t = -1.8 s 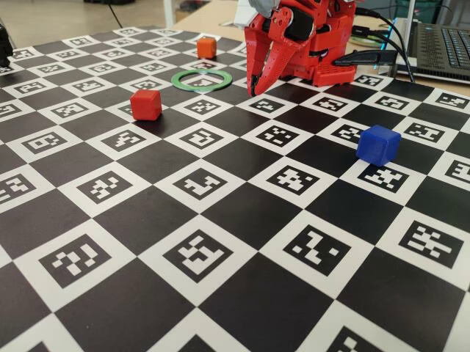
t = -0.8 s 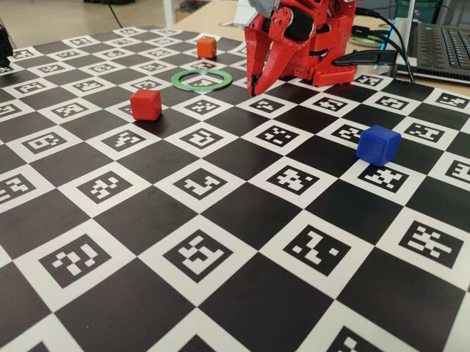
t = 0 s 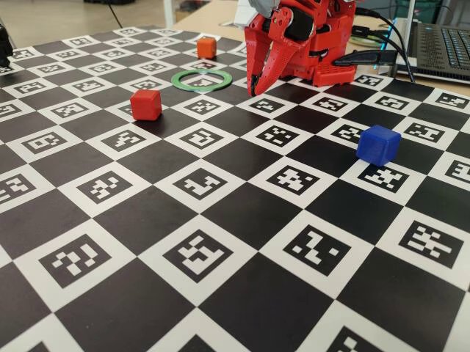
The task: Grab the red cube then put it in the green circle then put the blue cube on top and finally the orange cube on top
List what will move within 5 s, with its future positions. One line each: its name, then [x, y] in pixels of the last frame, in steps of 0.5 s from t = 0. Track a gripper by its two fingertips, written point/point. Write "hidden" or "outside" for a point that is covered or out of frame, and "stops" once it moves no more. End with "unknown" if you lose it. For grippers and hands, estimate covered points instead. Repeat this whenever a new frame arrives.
red robot gripper: [256, 95]/[251, 96] [256, 95]/[251, 96] [256, 95]/[251, 96] [267, 97]/[260, 99] [263, 41]/[259, 44] [214, 56]/[229, 54] [162, 76]/[197, 70] [110, 95]/[164, 85] [114, 106]/[159, 93] [121, 115]/[156, 100] [129, 125]/[153, 108]

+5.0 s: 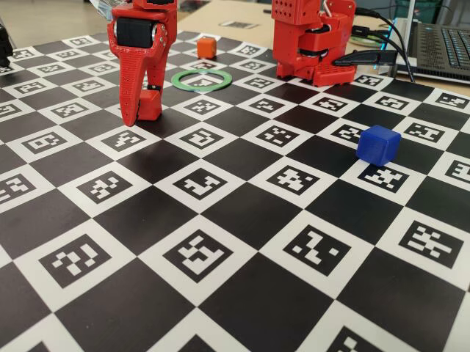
red cube: [146, 105] [153, 100] [166, 73] [181, 40] [193, 33] [199, 53] [202, 64] [203, 69] stops
red robot gripper: [129, 125]/[153, 109] [148, 117]/[158, 105] [161, 88]/[173, 79] [171, 53]/[189, 47] [181, 44]/[202, 40] [189, 64]/[209, 59] [192, 75]/[211, 70] [194, 81]/[212, 75] [195, 83]/[213, 76] [180, 69]/[208, 63] [153, 30]/[196, 30]

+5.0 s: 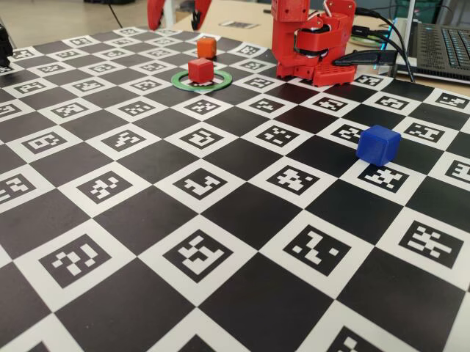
blue cube: [378, 145] [378, 145] [378, 145] [378, 145] [378, 145] [378, 145] [378, 145] [378, 146] [377, 147] [374, 146] [369, 144]
red robot gripper: [153, 30]/[196, 30] outside outside outside [330, 120]/[379, 99] [344, 136]/[386, 114] [349, 150]/[388, 129] [350, 162]/[389, 140] [348, 167]/[385, 144] [353, 165]/[382, 145] [355, 161]/[377, 144]

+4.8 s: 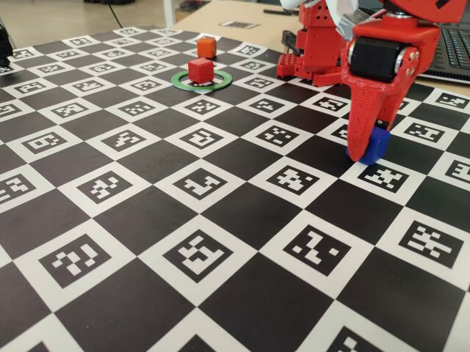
blue cube: [369, 144] hidden hidden hidden [181, 19] [190, 27] [197, 32] [203, 41] [204, 46] stops
red robot gripper: [355, 161]/[377, 144] outside outside outside [167, 29]/[191, 24] [177, 36]/[200, 31] [184, 41]/[207, 36] [190, 50]/[212, 45] [191, 55]/[212, 50] [188, 56]/[210, 51] [188, 59]/[210, 53]

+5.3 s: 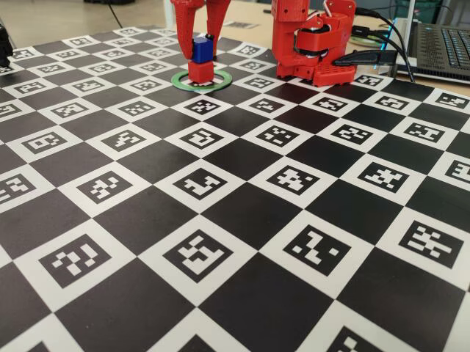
red robot gripper: [188, 59]/[210, 54] [187, 60]/[210, 54] [177, 57]/[213, 52] [170, 44]/[215, 41] [170, 16]/[214, 20] [172, 4]/[218, 15] [174, 11]/[223, 27] [173, 13]/[221, 26] [170, 14]/[216, 22] [175, 26]/[218, 30] [183, 44]/[226, 48]

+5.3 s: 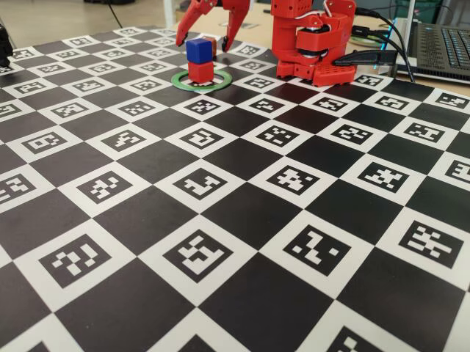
orange cube: [206, 48] [209, 47] [212, 47] [202, 31] [192, 16] [181, 0] [192, 1] [201, 20] [200, 24] [198, 28] [197, 30]
red robot gripper: [178, 45]/[225, 52] [189, 48]/[224, 54] [199, 51]/[223, 55] outside outside outside [182, 7]/[203, 4] [191, 31]/[214, 27] outside outside outside

